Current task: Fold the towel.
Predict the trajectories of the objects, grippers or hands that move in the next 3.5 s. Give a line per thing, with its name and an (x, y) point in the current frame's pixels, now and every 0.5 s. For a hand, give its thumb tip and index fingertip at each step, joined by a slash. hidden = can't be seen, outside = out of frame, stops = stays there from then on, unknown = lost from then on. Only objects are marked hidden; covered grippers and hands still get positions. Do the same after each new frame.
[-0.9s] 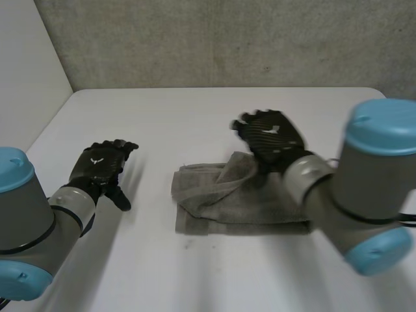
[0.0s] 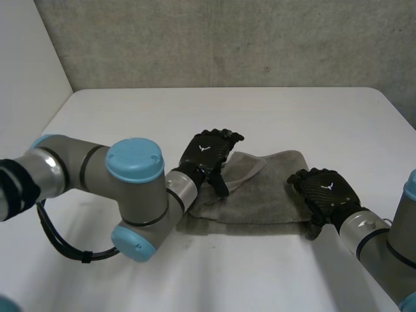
gray towel: (242, 194) (242, 194) (242, 194) (242, 194) (242, 193) (239, 196) (232, 199) (224, 200)
left black-gloved robot hand: (225, 194)/(242, 138) (207, 200)/(219, 141) (188, 205)/(196, 144) (202, 186)/(210, 131) (183, 181)/(188, 129) (155, 191)/(158, 132) (159, 196)/(161, 133) (179, 197)/(180, 134)
right black-gloved robot hand: (310, 237)/(289, 180) (311, 231)/(292, 182) (312, 225)/(296, 184) (312, 225)/(295, 187) (314, 226)/(296, 189) (298, 201)/(279, 169) (277, 189)/(258, 151) (262, 196)/(244, 144)

